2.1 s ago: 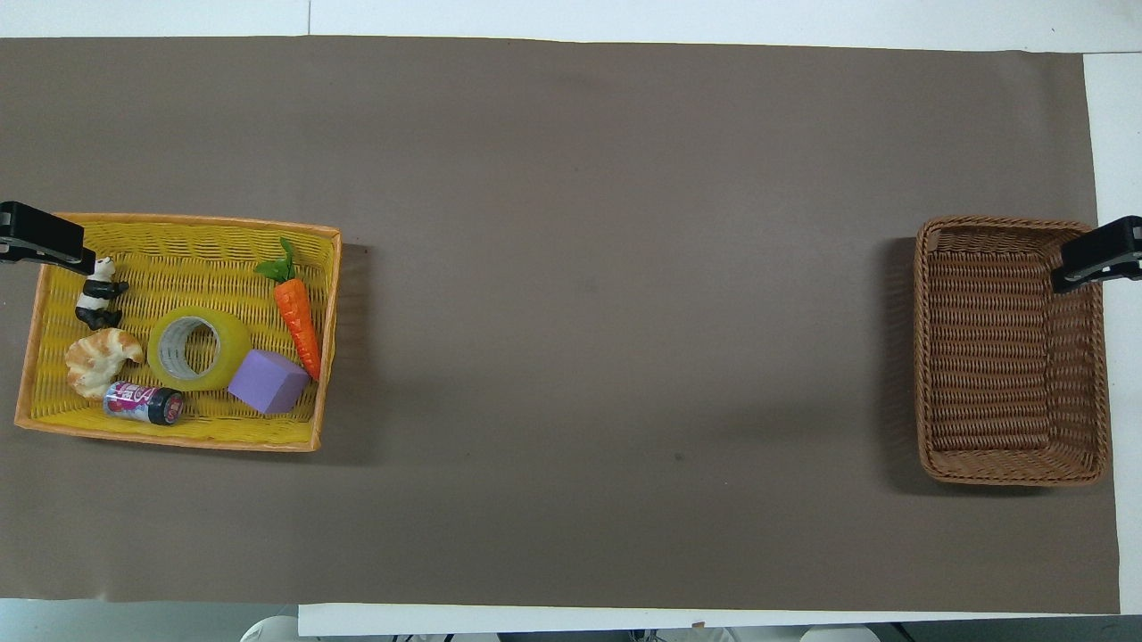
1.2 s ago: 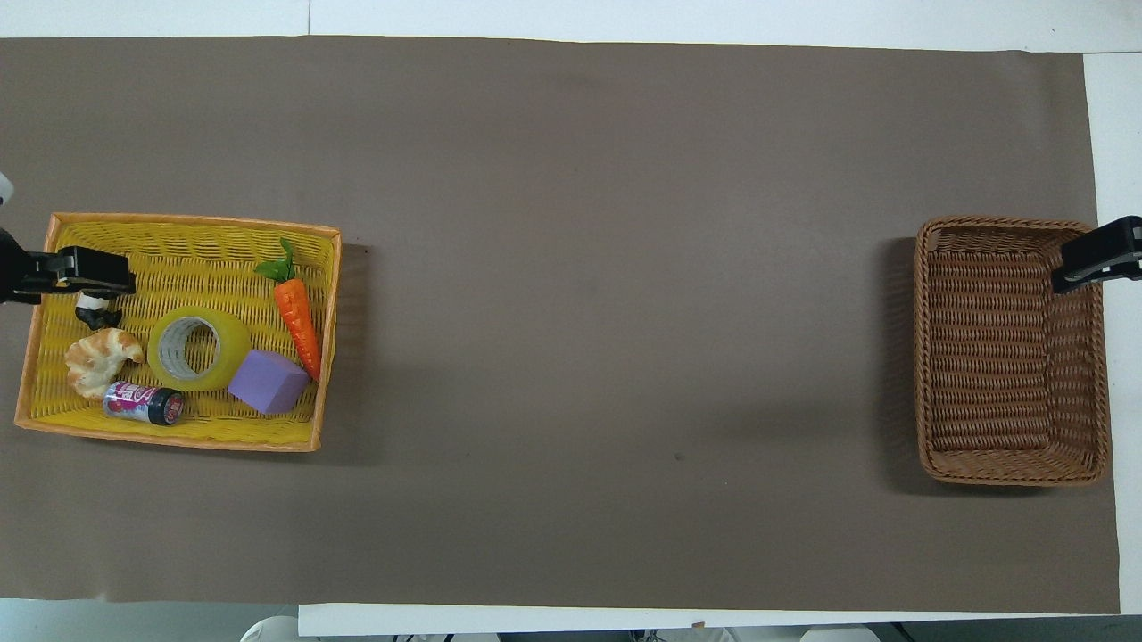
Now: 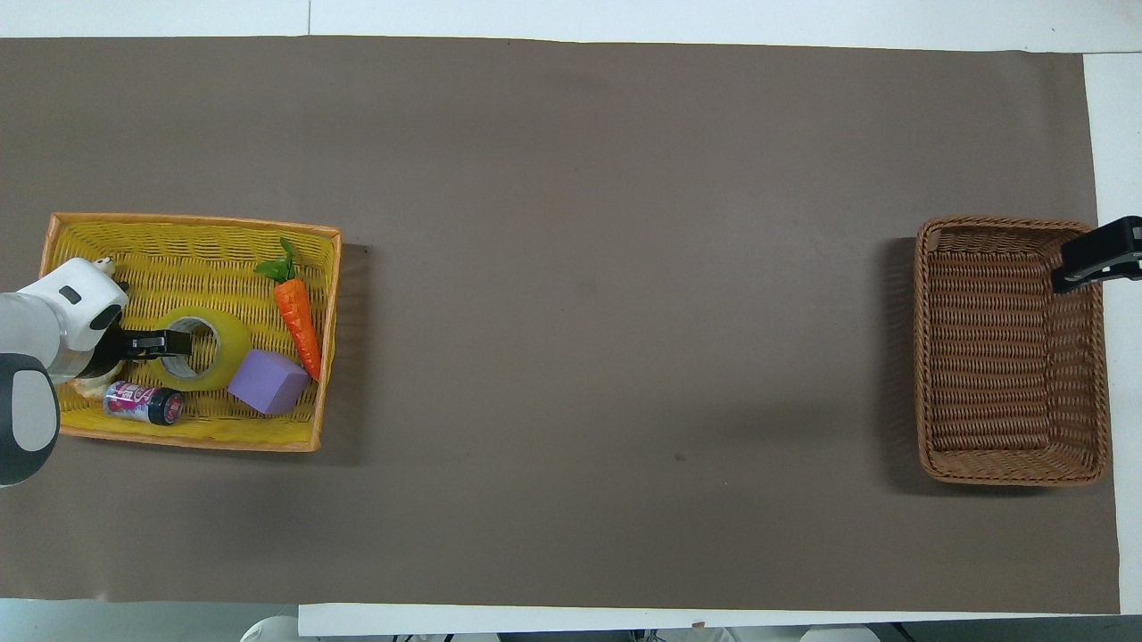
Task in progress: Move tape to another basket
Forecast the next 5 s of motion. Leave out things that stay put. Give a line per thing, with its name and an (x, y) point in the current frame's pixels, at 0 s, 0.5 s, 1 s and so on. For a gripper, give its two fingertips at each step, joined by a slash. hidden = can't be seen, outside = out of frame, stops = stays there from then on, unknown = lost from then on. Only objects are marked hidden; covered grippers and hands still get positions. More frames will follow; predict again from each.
yellow tape roll: (198, 348) (198, 348) (198, 348) (195, 343) (245, 313) (364, 285) (453, 292) (477, 296) stops
robot's left gripper: (181, 345)/(129, 350) (185, 350)/(146, 352) (196, 344)/(159, 346) (189, 345)/(169, 346) (172, 312)/(155, 313) (427, 315)/(410, 319) (451, 307)/(434, 312) stops
robot's right gripper: outside/(1061, 282) outside/(1061, 282) outside/(1061, 282) outside/(1061, 282) outside/(1061, 282) outside/(1061, 282) outside/(1064, 284) (927, 250)/(879, 235) (658, 260)/(622, 228) (551, 288)/(509, 250) (544, 303)/(501, 267)

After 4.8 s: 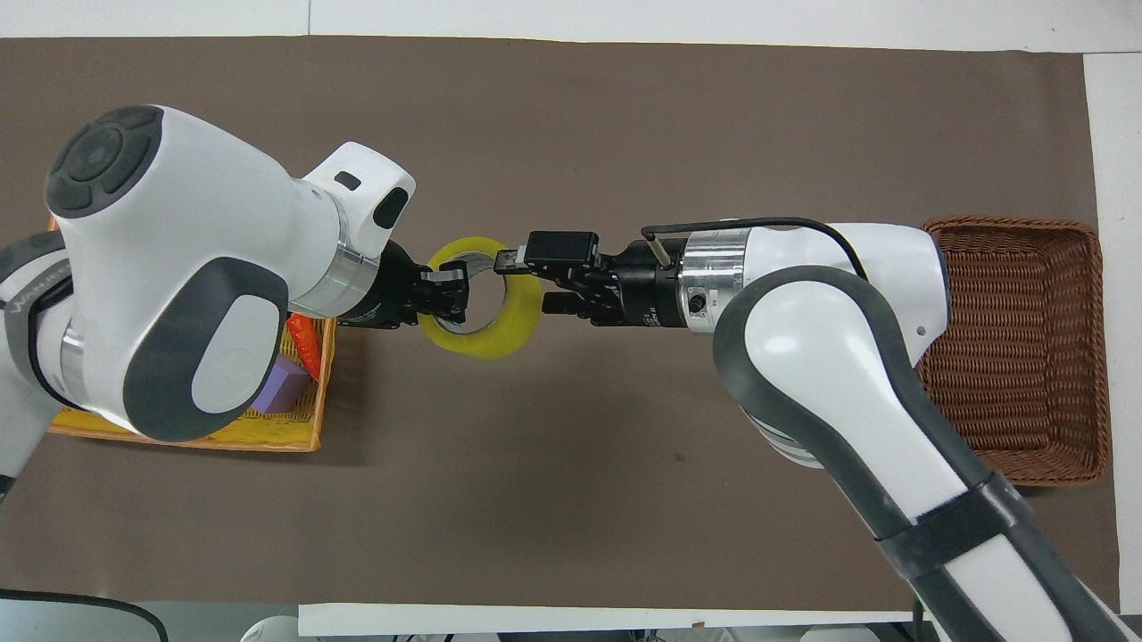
yellow tape roll: (480, 298) (480, 298) (480, 298) (483, 294) (537, 270) (751, 255) (985, 322) (1005, 352) (997, 363) stops
robot's left gripper: (455, 310)/(437, 315) (455, 310)/(437, 315) (456, 311)/(439, 316) (458, 292)/(409, 307) (216, 242)/(129, 263) (62, 246)/outside outside (13, 259)/outside (48, 255)/outside (102, 256)/(9, 253) (120, 245)/(26, 239)
robot's right gripper: (546, 300)/(504, 264) (538, 305)/(496, 272) (524, 300)/(498, 280) (525, 301)/(499, 282) (562, 289)/(539, 268) (781, 265)/(765, 253) (1028, 327)/(1018, 327) (1030, 354)/(1025, 356) (1025, 362)/(1020, 366) (1020, 371)/(1014, 375) (1024, 372)/(1014, 378)

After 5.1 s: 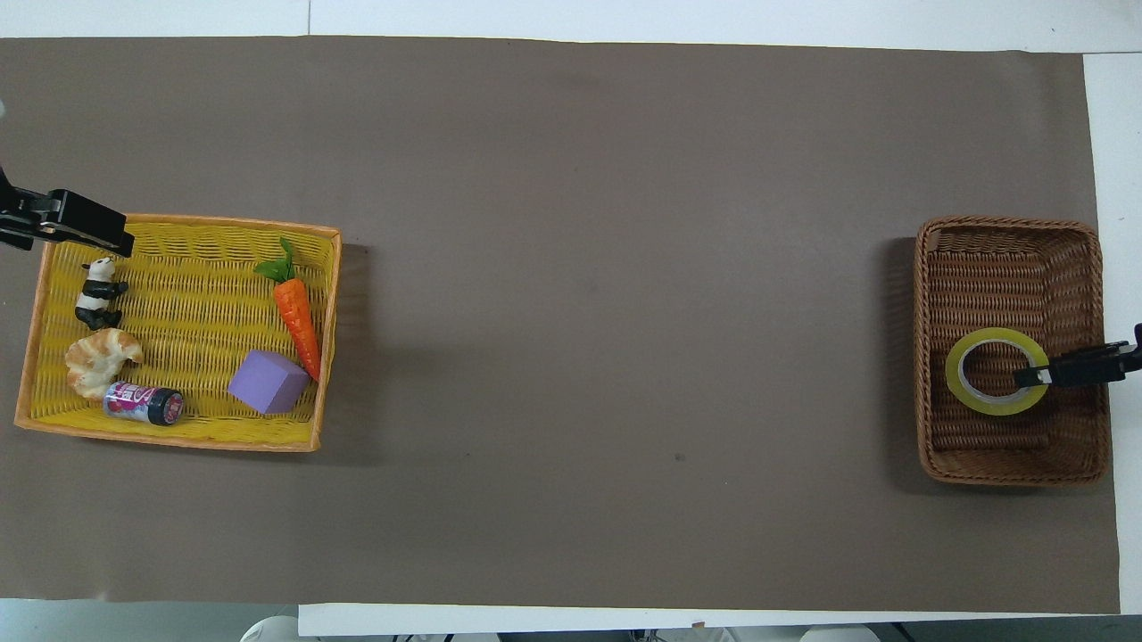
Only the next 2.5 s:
robot's right gripper: (1027, 369)/(1016, 377) (1075, 327)/(1049, 348) (1128, 278)/(1065, 299) outside/(1081, 287) outside/(1082, 271) outside/(1081, 282)

